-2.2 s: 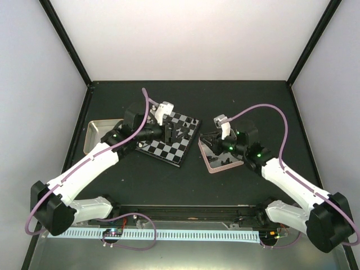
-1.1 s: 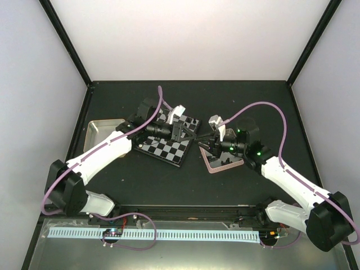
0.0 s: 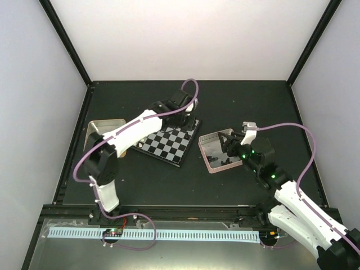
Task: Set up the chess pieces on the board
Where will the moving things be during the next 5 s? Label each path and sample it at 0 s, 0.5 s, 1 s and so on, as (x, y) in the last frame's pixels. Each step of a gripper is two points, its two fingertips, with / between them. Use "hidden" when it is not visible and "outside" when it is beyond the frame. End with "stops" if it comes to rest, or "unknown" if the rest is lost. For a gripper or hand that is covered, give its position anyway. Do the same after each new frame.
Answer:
left gripper: (192, 127)/(190, 128) (194, 129)/(191, 131) (193, 132)/(190, 133) (193, 132)/(190, 133) (193, 132)/(190, 133) (194, 132)/(190, 133) (195, 130)/(190, 131) (192, 122)/(187, 126) (178, 124)/(172, 133) (173, 124)/(168, 134) (172, 124)/(168, 134)
right gripper: (219, 133)/(222, 147) (220, 135)/(222, 148) (220, 135)/(222, 148) (220, 136)/(222, 148) (220, 136)/(222, 149) (219, 136)/(222, 149) (219, 136)/(221, 149) (220, 136)/(223, 149) (218, 143)/(226, 147) (218, 145)/(226, 147) (220, 147)/(224, 148)

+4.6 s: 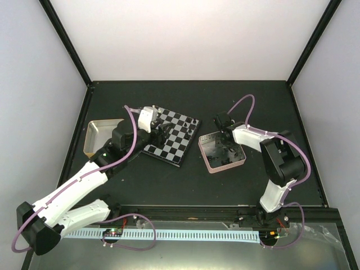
left gripper: (172, 124)/(168, 134) (172, 124)/(168, 134) (176, 125)/(171, 135) (181, 127)/(176, 136) (187, 127)/(184, 135) (194, 128)/(192, 133) (196, 129)/(195, 132) (188, 132)/(187, 134) (180, 134)/(178, 136) (184, 134)/(181, 135) (187, 133)/(184, 134)
right gripper: (219, 146)/(226, 147) (220, 147)/(224, 148) (219, 144)/(222, 146) (216, 138)/(217, 141) (209, 135)/(210, 139) (202, 133)/(203, 136) (198, 130)/(199, 135) (208, 128)/(209, 137) (217, 126)/(219, 139) (220, 128)/(221, 141) (220, 129)/(220, 142)

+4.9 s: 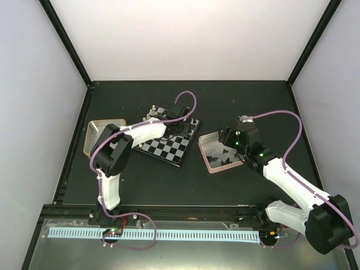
left gripper: (187, 133)/(184, 134) (188, 133)/(184, 134) (188, 132)/(184, 133) (187, 127)/(183, 129) (180, 119)/(176, 128) (172, 123)/(168, 132) (168, 122)/(164, 133) (169, 123)/(165, 133) (174, 123)/(169, 133) (192, 112)/(188, 118) (199, 120)/(196, 124)
right gripper: (220, 129)/(220, 142) (220, 129)/(220, 142) (220, 129)/(220, 142) (220, 129)/(220, 141) (219, 133)/(220, 143) (216, 140)/(223, 144) (216, 141)/(222, 144) (217, 142)/(221, 143) (216, 135)/(218, 138) (200, 122)/(201, 125) (196, 125)/(197, 128)

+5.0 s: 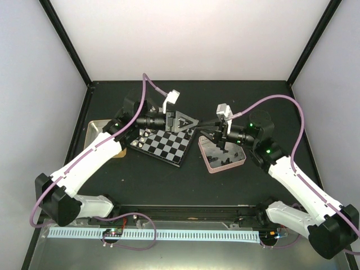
black chess pawn: (196, 127) (196, 127) (196, 126) (196, 124) hidden hidden hidden hidden hidden (181, 134) (181, 134)
left gripper: (199, 121)/(197, 125) (200, 124)/(198, 127) (199, 123)/(198, 127) (191, 126)/(189, 128) (179, 134)/(177, 136) (184, 138)/(182, 139) (185, 138)/(182, 139) (185, 137)/(181, 138) (181, 131)/(177, 135) (176, 123)/(172, 131) (166, 115)/(162, 128)
right gripper: (196, 125)/(196, 128) (196, 125)/(196, 129) (196, 124)/(196, 129) (209, 118)/(205, 130) (216, 122)/(218, 136) (217, 126)/(218, 138) (217, 127)/(218, 139) (217, 127)/(218, 139) (218, 129)/(219, 141) (219, 132)/(220, 144) (220, 146)/(225, 153)

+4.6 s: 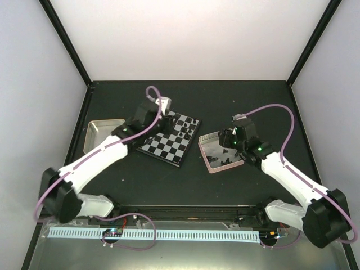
left gripper: (175, 121)/(171, 130) (165, 114)/(160, 128) stops
right gripper: (219, 132)/(220, 145) (220, 149)/(226, 155) (218, 151)/(226, 155) (217, 149)/(226, 152) (218, 150)/(226, 152) (217, 149)/(225, 151) (215, 147)/(223, 149) (215, 148)/(222, 150) (216, 151)/(223, 153) (217, 154)/(223, 156) (219, 155)/(222, 156)

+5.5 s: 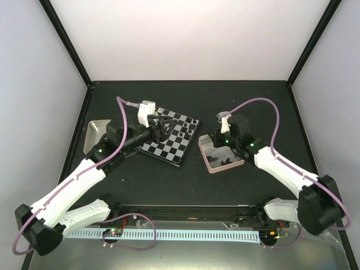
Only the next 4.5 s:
black chess piece: hidden (194, 137) (164, 178) (160, 179) (160, 179) (160, 179) hidden hidden hidden hidden
left gripper: (177, 120)/(172, 131) (195, 126)/(193, 131) (189, 129)/(185, 135) (165, 138)/(162, 147) (145, 144)/(143, 156) (131, 142)/(129, 157) stops
right gripper: (209, 134)/(210, 137) (198, 132)/(198, 135) (202, 136)/(201, 140) (190, 151)/(191, 154) (167, 170)/(173, 173) (158, 177)/(168, 181) (157, 178)/(167, 182) stops

